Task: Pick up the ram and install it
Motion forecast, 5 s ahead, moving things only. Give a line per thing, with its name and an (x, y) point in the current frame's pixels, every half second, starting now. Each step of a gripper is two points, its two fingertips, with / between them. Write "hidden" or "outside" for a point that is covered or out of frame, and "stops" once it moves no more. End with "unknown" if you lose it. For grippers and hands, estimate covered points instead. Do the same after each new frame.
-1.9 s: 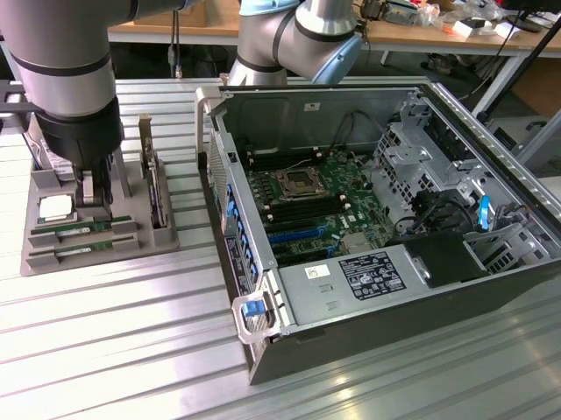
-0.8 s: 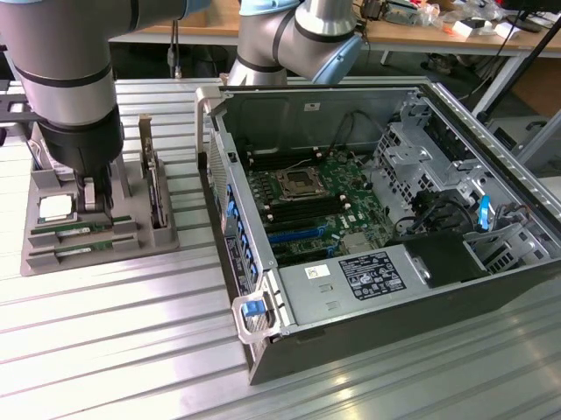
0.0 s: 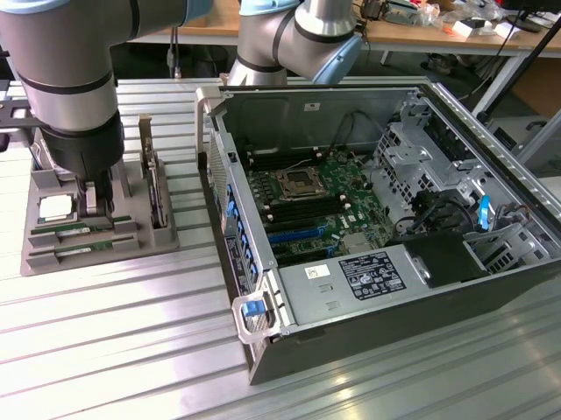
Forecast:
gripper: (106, 210)/(106, 226) (107, 212)/(107, 228) (104, 215)/(104, 231) (103, 217)/(103, 232) (102, 219)/(102, 235) (102, 221)/(102, 236) (101, 222)/(102, 238) (100, 224)/(101, 239) (97, 226)/(97, 241) (94, 228)/(94, 244) (93, 231)/(93, 246)

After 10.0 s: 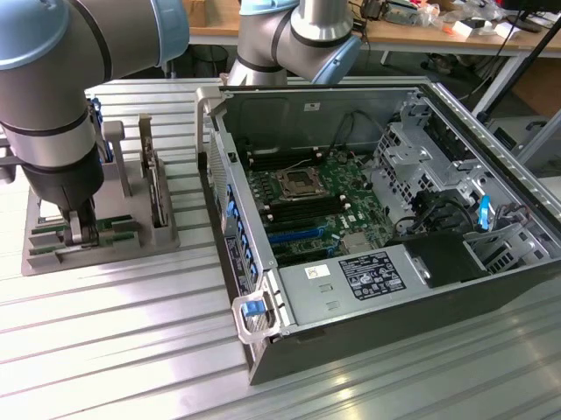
green RAM stick: (82, 246) (82, 244) (81, 241) (80, 240) (79, 238) (78, 235) (77, 233) (76, 231) (75, 230) (74, 228) (73, 225)
gripper: (90, 240)/(90, 241) (89, 238)/(89, 240) (88, 234)/(88, 236) (86, 231)/(87, 233) (86, 230)/(86, 232) (85, 229)/(85, 231) (85, 227)/(85, 229) (84, 226)/(84, 227) (83, 223)/(83, 225) (82, 221)/(82, 222) (81, 218)/(81, 220)

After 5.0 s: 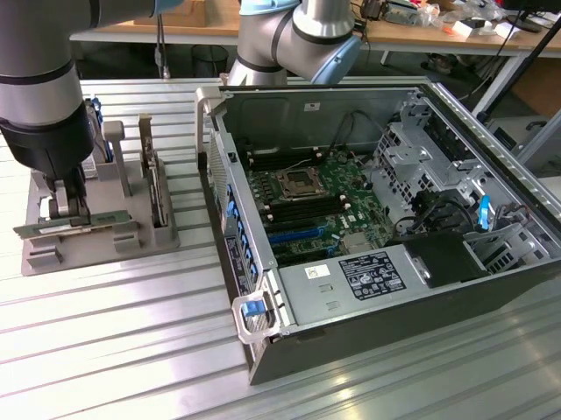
green RAM stick: (73, 225) (71, 223) (70, 220) (69, 219) (69, 218) (68, 216) (67, 215) (66, 213) (65, 212) stops
gripper: (81, 218)/(81, 220) (79, 215)/(79, 217) (79, 214)/(79, 215) (78, 212)/(78, 214) (77, 211)/(78, 212) (77, 209)/(77, 211) (76, 208)/(76, 210) (76, 206)/(76, 208) (75, 205)/(75, 207) stops

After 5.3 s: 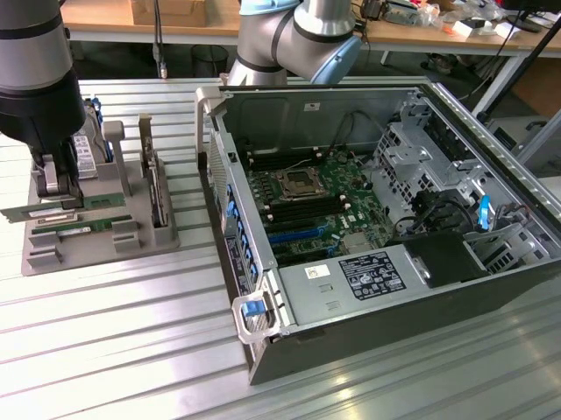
green RAM stick: (63, 207) (62, 206) (62, 205) (61, 204) (61, 202) (60, 201) (59, 199) (58, 198) (57, 197) stops
gripper: (73, 201)/(73, 203) (73, 199)/(73, 201) (72, 198)/(72, 200) (72, 197)/(72, 199) (71, 195)/(71, 197) (70, 193)/(70, 195) (70, 192)/(70, 194) (69, 190)/(69, 192) stops

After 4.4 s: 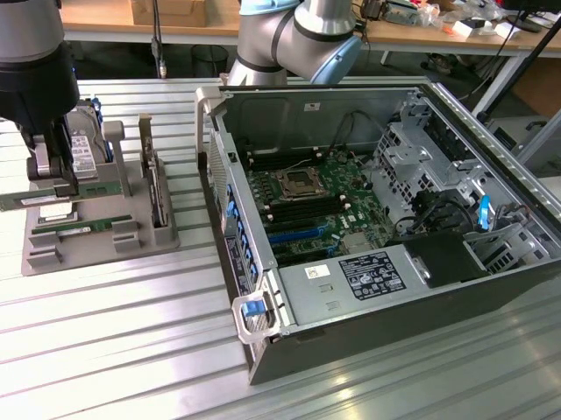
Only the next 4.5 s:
green RAM stick: (57, 196) (56, 194) (56, 192) (55, 190) (54, 188) (53, 186) (52, 184) (51, 181) stops
gripper: (68, 188)/(68, 190) (67, 186)/(67, 188) (66, 183)/(66, 185) (65, 181)/(65, 183) (64, 179)/(64, 181) (64, 178)/(64, 180) (63, 176)/(63, 178) (62, 174)/(62, 176) (61, 171)/(61, 173) (60, 169)/(60, 171)

